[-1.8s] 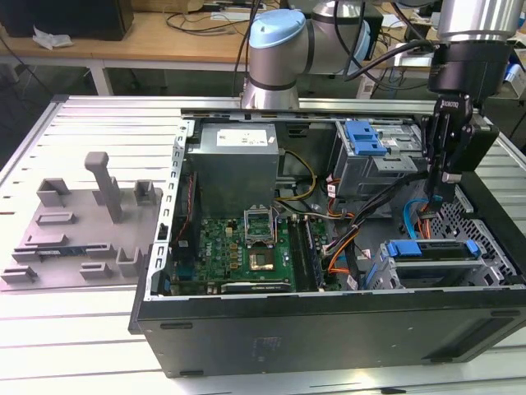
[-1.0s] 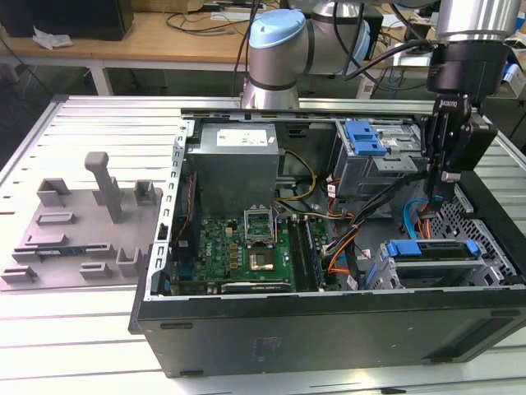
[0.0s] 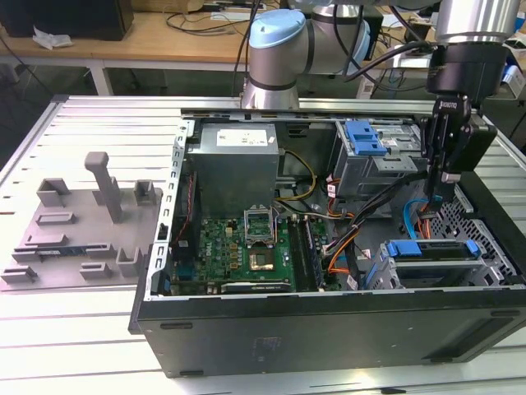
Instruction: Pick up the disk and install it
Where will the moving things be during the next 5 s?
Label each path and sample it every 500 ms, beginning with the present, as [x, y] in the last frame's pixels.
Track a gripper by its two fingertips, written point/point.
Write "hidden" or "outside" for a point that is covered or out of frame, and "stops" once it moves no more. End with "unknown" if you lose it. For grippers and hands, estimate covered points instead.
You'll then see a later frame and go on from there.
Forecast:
orange-wired SATA power cable: [425, 221] [424, 221] [425, 221] [429, 222] [432, 223] [434, 226] [436, 228] [433, 226] stops
gripper: [440, 191]/[448, 196] [443, 193]/[445, 194] [443, 193]/[445, 194] [446, 199]/[449, 200] [454, 208]/[456, 210] [456, 215]/[458, 218] [460, 224]/[463, 227] [454, 220]/[457, 223] [453, 212]/[455, 215] [456, 210]/[458, 214] [458, 216]/[461, 220]

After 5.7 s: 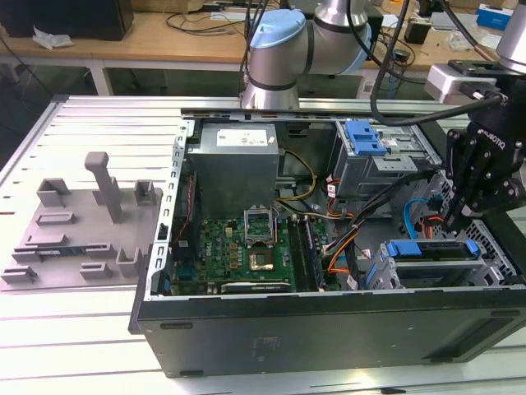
gripper: [460, 217]/[463, 221] [460, 212]/[463, 216] [458, 207]/[461, 211] [458, 207]/[461, 211] [459, 208]/[461, 213] [459, 209]/[462, 213] [459, 209]/[462, 213] [460, 211]/[463, 215] [461, 212]/[463, 216] [462, 214]/[465, 218] [463, 216]/[466, 221]

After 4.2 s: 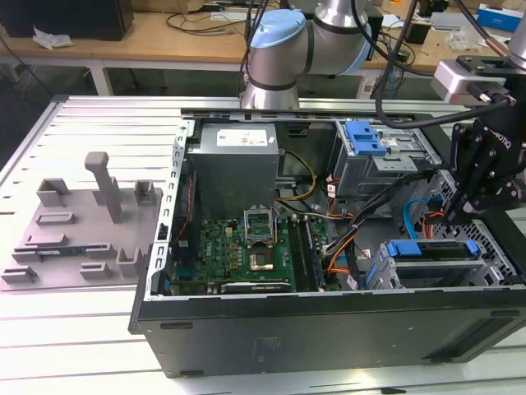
gripper: [461, 212]/[463, 216] [463, 216]/[466, 220] [463, 216]/[466, 221] [464, 218]/[466, 222] [464, 219]/[466, 223] [463, 219]/[466, 223] [464, 220]/[466, 224] [464, 222]/[467, 226] stops

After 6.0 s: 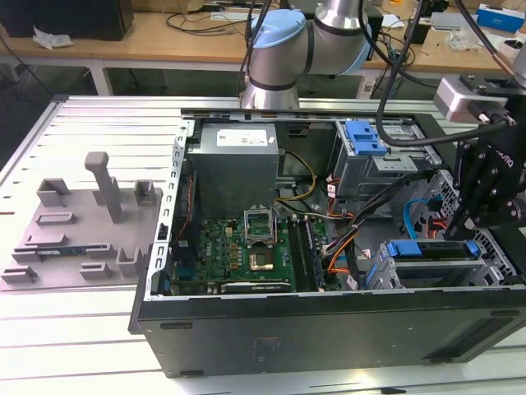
gripper: [464, 227]/[466, 231] [464, 228]/[466, 232] [463, 230]/[466, 234] [463, 231]/[465, 235] [462, 232]/[464, 236] [461, 234]/[464, 238] [460, 235]/[463, 239] [459, 235]/[462, 241] [457, 225]/[468, 246] [458, 206]/[478, 241] [457, 202]/[480, 239]

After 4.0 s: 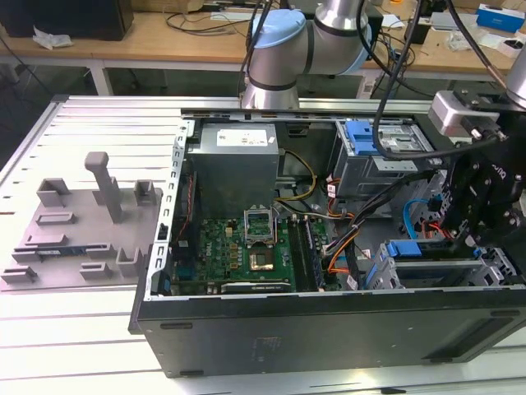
gripper: [457, 225]/[468, 246] [458, 206]/[478, 241] [457, 202]/[480, 239] [458, 202]/[480, 240] [458, 203]/[481, 240] [458, 203]/[482, 241] [458, 196]/[482, 233] [462, 173]/[488, 205] [465, 178]/[480, 196] [475, 179]/[492, 196] [468, 179]/[484, 195]

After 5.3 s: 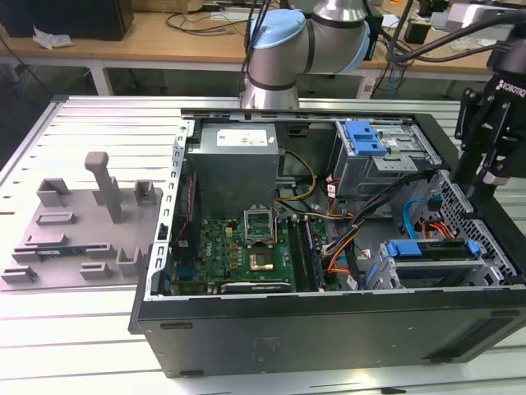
gripper: [463, 179]/[478, 195] [450, 181]/[463, 196] [445, 180]/[455, 191] [442, 183]/[451, 194] [440, 186]/[448, 197] [439, 189]/[448, 200] [440, 190]/[449, 201] [438, 190]/[448, 199] [438, 193]/[448, 202] stops

